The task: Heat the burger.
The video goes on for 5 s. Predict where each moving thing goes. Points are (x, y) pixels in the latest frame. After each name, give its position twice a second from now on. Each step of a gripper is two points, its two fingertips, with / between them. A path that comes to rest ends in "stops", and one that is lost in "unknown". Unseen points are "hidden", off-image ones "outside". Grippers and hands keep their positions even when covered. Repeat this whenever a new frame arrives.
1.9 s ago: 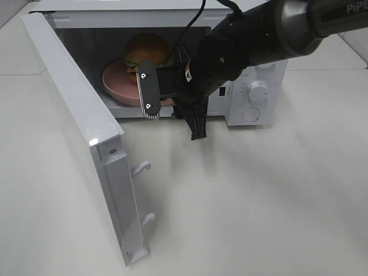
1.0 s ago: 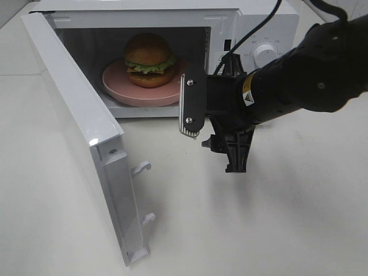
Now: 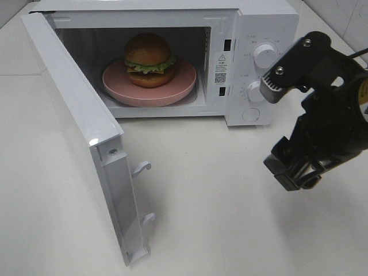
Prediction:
right gripper: (265, 162)/(300, 112) (313, 184)/(342, 156) (342, 198)/(367, 183) outside outside outside outside outside outside outside outside

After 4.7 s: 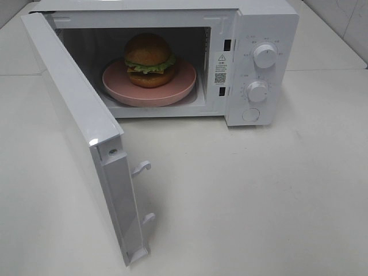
white microwave door: (82, 124) (82, 124) (82, 124) (82, 124) (82, 124) (92, 120) (120, 106) (130, 89) (140, 74) stops
left gripper: outside outside outside outside outside (37, 80)/(39, 82) (78, 75)/(80, 77) (109, 65)/(111, 67) (139, 57)/(141, 59) (158, 58)/(161, 60) (178, 59)/(181, 60)

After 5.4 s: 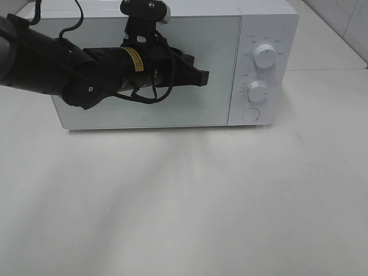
left gripper: (191, 59)/(194, 61) (204, 80)/(207, 81) (197, 119)/(200, 121) (157, 142)/(161, 144) outside outside outside outside outside outside outside

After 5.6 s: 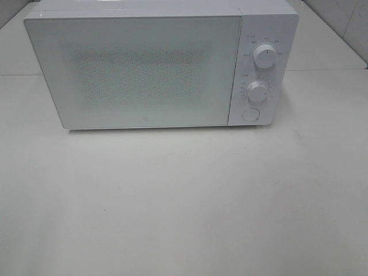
right gripper: outside outside outside outside outside outside (361, 77)/(363, 69) (342, 67)/(345, 59) (331, 74)/(341, 67) (307, 91)/(332, 91) (282, 104)/(321, 108)

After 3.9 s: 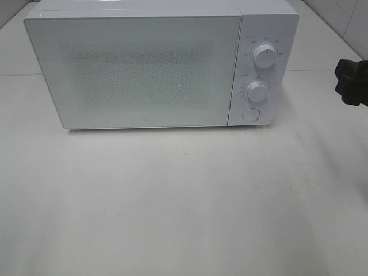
right gripper: (336, 71)/(343, 63) (312, 88)/(334, 86) (287, 105)/(325, 109) (264, 100)/(302, 104) (247, 92)/(287, 94) (236, 87)/(276, 87) (233, 89)/(273, 89) (233, 91)/(272, 90) (241, 91)/(269, 91) (247, 90)/(267, 92) (249, 88)/(264, 95)

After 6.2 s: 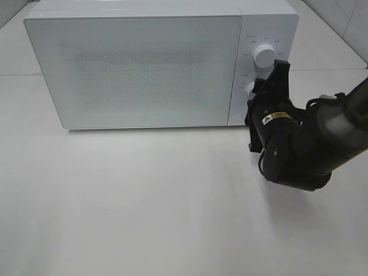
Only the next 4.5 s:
right gripper: (258, 82)/(255, 101) (257, 80)/(253, 103) (257, 74)/(253, 105) (257, 67)/(254, 104) (250, 65)/(252, 99) (234, 94)/(230, 100) (225, 137)/(227, 132) (252, 124)/(254, 118) outside outside

